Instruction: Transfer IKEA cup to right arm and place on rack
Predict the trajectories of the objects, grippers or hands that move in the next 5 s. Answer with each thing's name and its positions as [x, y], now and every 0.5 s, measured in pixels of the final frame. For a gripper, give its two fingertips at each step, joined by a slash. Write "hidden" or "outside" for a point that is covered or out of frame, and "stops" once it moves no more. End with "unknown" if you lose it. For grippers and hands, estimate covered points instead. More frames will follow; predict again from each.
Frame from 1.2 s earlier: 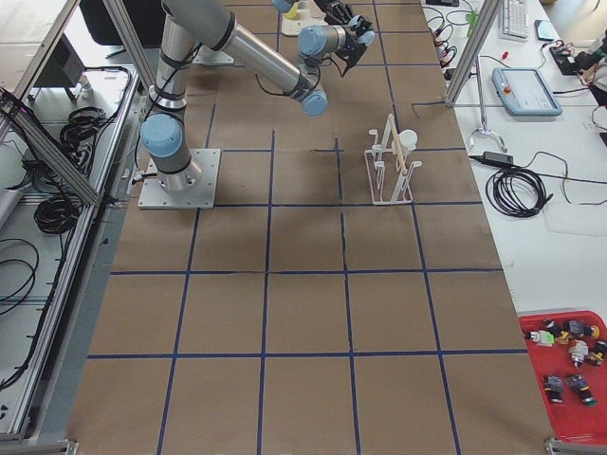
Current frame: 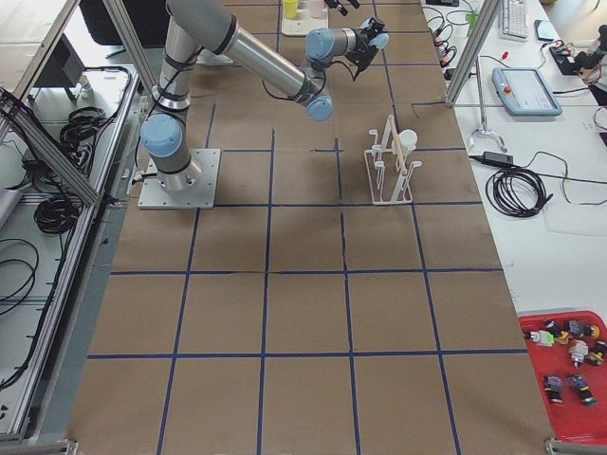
light blue cup: [378, 39] [394, 55] [409, 72] [422, 94] [429, 121] [428, 136] [428, 150] [423, 157] [418, 164] [414, 171] [414, 171]
robot's left gripper: [360, 10]/[348, 16] outside outside outside outside outside stops
robot's right gripper: [385, 33]/[375, 48] [402, 44]/[395, 63] [413, 59]/[412, 80] [426, 83]/[431, 100] [433, 112]/[439, 128] [432, 129]/[438, 145] [433, 138]/[438, 154] [428, 143]/[433, 158] [427, 144]/[432, 161] [424, 141]/[431, 163] [428, 132]/[435, 155]

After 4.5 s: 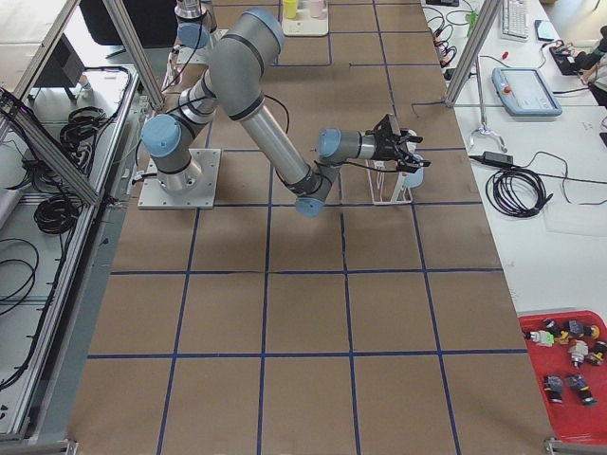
robot's right gripper: [424, 141]/[431, 163] [428, 133]/[435, 155] [427, 127]/[432, 151] [420, 104]/[425, 129] [401, 85]/[406, 109] [362, 80]/[364, 102] [333, 69]/[336, 89] [317, 64]/[319, 83] stops

